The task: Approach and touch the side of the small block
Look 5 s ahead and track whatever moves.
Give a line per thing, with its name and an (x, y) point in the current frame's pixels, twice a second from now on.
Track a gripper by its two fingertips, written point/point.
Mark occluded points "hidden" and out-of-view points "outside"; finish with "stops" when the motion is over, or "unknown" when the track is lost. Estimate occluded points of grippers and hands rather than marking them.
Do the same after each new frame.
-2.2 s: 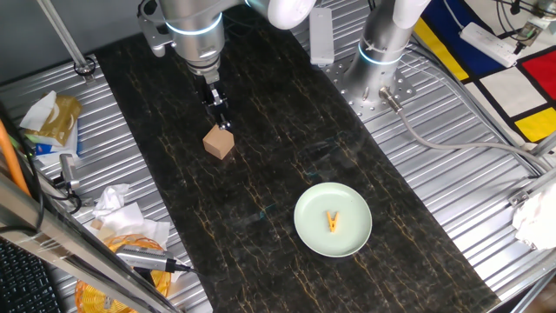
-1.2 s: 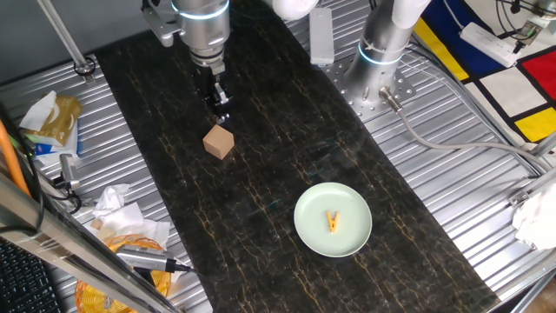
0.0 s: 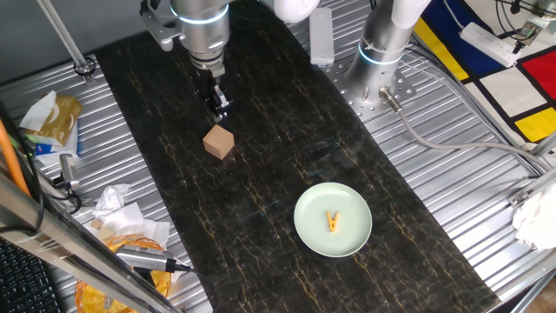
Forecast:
gripper: (217, 119)/(211, 112) (216, 118)/(212, 113) (218, 120)/(211, 111) (220, 122)/(208, 108) (220, 133)/(200, 108) (218, 138)/(198, 114) (210, 143)/(190, 120) (206, 146)/(189, 127) (209, 147)/(190, 125) (216, 149)/(198, 125) (223, 148)/(204, 125)

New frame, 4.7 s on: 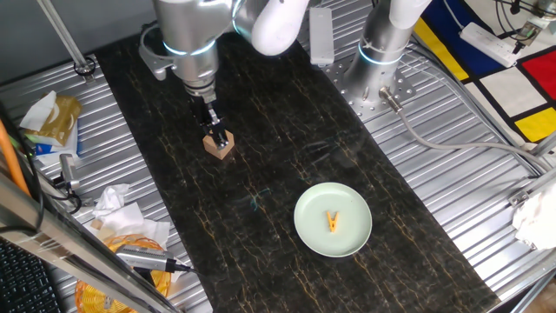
gripper: (220, 148)/(201, 125) (225, 147)/(206, 124) (228, 151)/(210, 127) (229, 151)/(211, 127) (227, 150)/(214, 130) (227, 149)/(213, 129) (226, 148)/(209, 123) (221, 149)/(203, 124) (219, 150)/(202, 124) (222, 149)/(202, 124) (223, 151)/(207, 130)

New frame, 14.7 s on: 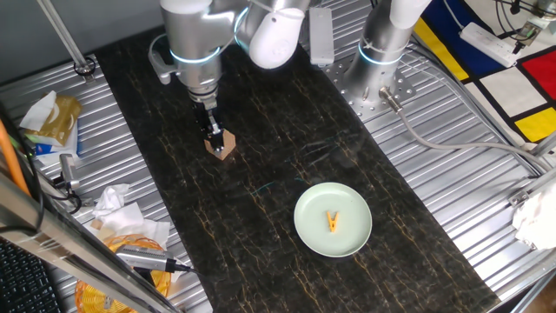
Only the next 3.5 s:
gripper: (217, 153)/(208, 137) (217, 153)/(207, 137) (222, 155)/(203, 131) (225, 150)/(205, 124) (227, 146)/(208, 120) (230, 143)/(211, 116) stops

